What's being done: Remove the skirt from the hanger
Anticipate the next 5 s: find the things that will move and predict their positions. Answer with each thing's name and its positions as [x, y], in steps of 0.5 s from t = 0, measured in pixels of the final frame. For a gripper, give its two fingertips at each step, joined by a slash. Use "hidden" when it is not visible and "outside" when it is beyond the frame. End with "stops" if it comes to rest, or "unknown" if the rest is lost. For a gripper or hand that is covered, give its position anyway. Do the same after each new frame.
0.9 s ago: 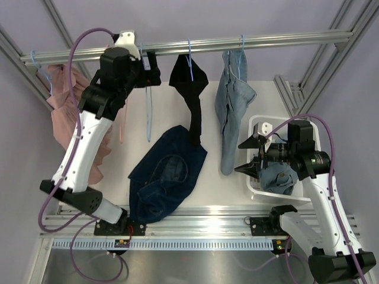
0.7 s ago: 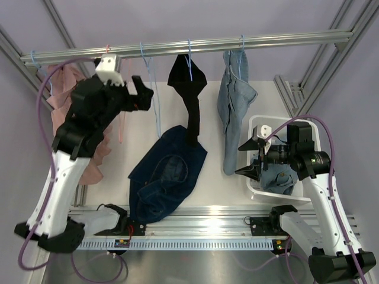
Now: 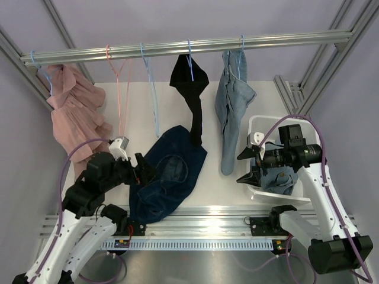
dark blue denim skirt: [167, 174] [167, 174] [175, 176] [188, 174] [194, 164] [207, 157] [245, 136] [278, 118] [281, 129] [274, 156] [277, 159]
robot's left gripper: [141, 170]/[158, 170] [165, 195]/[171, 196] [188, 174]/[188, 174] [210, 137]/[210, 137] [215, 126]/[216, 126] [189, 128]/[189, 129] [162, 118]/[181, 133] [154, 129]/[175, 141] [147, 131]/[169, 143] [147, 131]/[169, 143] [159, 132]/[182, 144]
robot's right gripper: [237, 180]/[237, 159] [233, 190]/[229, 169] [217, 189]/[211, 168] [193, 163]/[192, 144] [194, 158]/[194, 158] [220, 142]/[220, 142] [257, 102]/[257, 102] [319, 64]/[319, 64] [309, 93]/[309, 93] [267, 159]/[267, 159] [262, 169]/[275, 158]

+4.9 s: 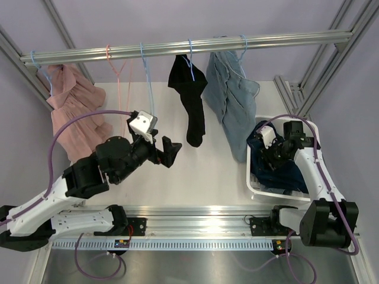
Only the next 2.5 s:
robot's left gripper: [158, 131]/[181, 144] [157, 137]/[179, 147] [153, 144]/[175, 153] [154, 148]/[175, 157] [155, 147]/[177, 155] [163, 122]/[187, 130]
robot's right gripper: [264, 167]/[270, 162] [271, 146]/[291, 135] [270, 136]/[292, 132] [273, 129]/[297, 128] [270, 132]/[293, 131] [266, 136]/[288, 133]

